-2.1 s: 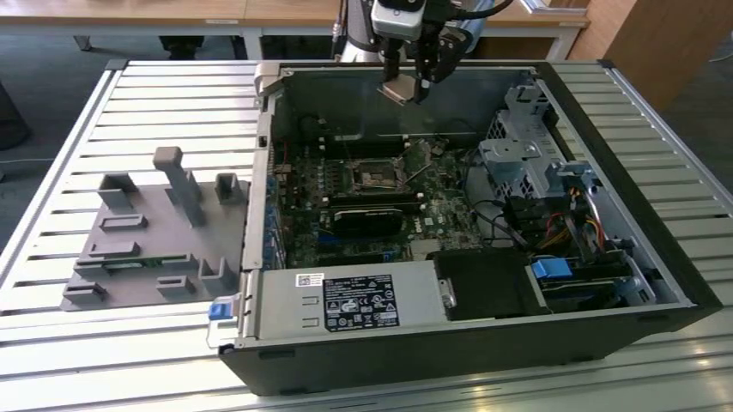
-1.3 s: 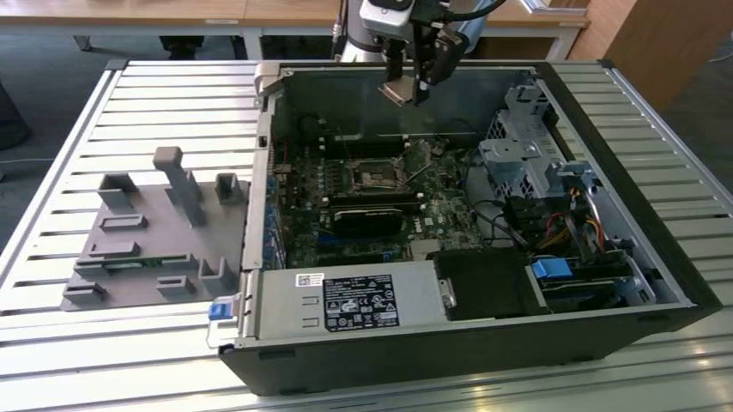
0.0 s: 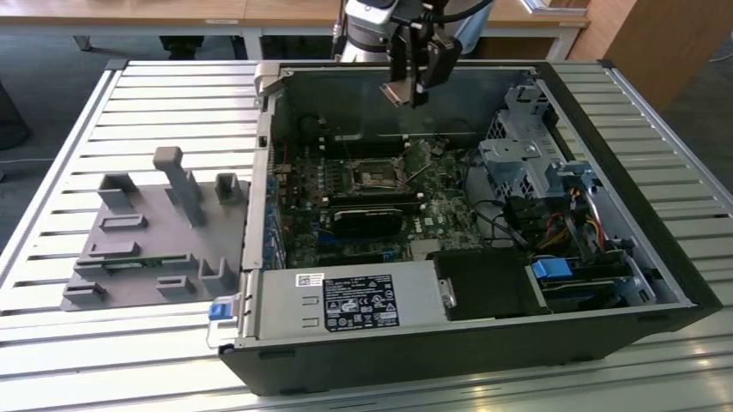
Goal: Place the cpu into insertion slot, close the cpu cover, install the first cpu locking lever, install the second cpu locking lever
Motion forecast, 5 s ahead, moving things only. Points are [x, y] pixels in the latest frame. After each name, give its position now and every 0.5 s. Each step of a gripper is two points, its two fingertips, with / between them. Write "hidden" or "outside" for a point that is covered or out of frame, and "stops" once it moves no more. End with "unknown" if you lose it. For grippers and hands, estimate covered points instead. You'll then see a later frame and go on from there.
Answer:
silver CPU chip: [402, 93] [402, 93] [402, 94] [402, 95] [401, 97] [400, 100] [399, 103] [399, 106] [399, 110] stops
gripper: [418, 129]/[398, 108] [417, 130]/[400, 108] [416, 132]/[402, 109] [415, 134]/[403, 111] [413, 137]/[401, 113] [410, 140]/[399, 116] [410, 142]/[399, 119] [409, 146]/[399, 123] stops

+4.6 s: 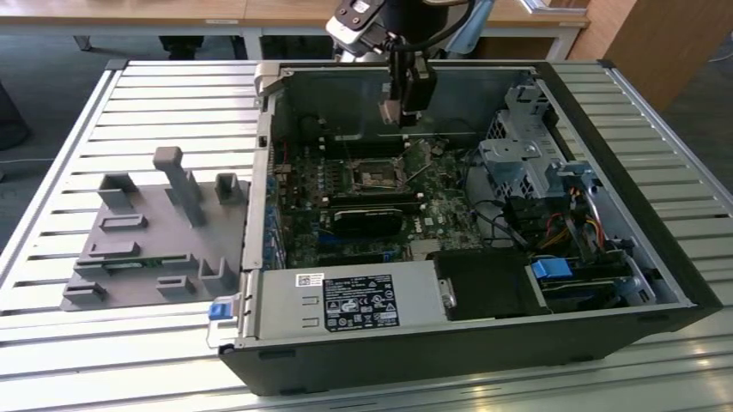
silver CPU chip: [399, 111] [398, 114] [397, 117] [396, 121] [395, 125] [394, 130] [392, 134] [390, 138] [389, 141] [387, 145] [385, 148]
gripper: [408, 149]/[399, 126] [408, 151]/[399, 128] [408, 154]/[399, 131] [407, 158]/[398, 135] [406, 162]/[398, 139] [405, 167]/[397, 144] [403, 171]/[395, 149] [401, 175]/[393, 152] [399, 177]/[392, 155] [397, 181]/[390, 158] [395, 185]/[388, 163]

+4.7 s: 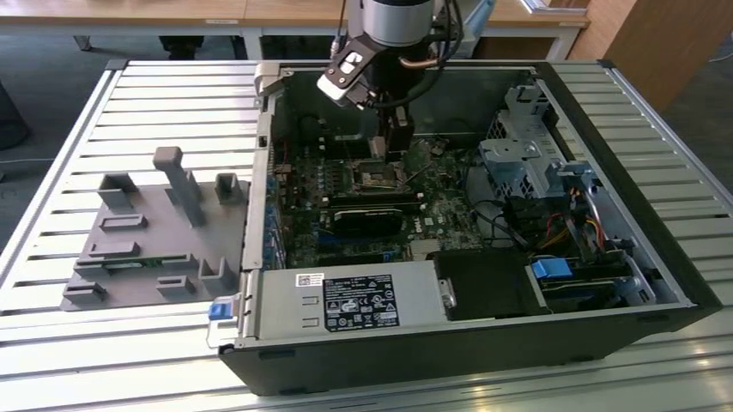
silver CPU chip: [386, 147] [385, 150] [384, 153] [383, 156] [382, 159] [381, 161] [381, 164] [381, 167] stops
gripper: [396, 182]/[389, 160] [394, 187]/[387, 164] [392, 191]/[385, 169] [391, 192]/[384, 170] [391, 194]/[384, 172] [390, 196]/[384, 174] [389, 198]/[384, 176] [389, 200]/[383, 178] stops

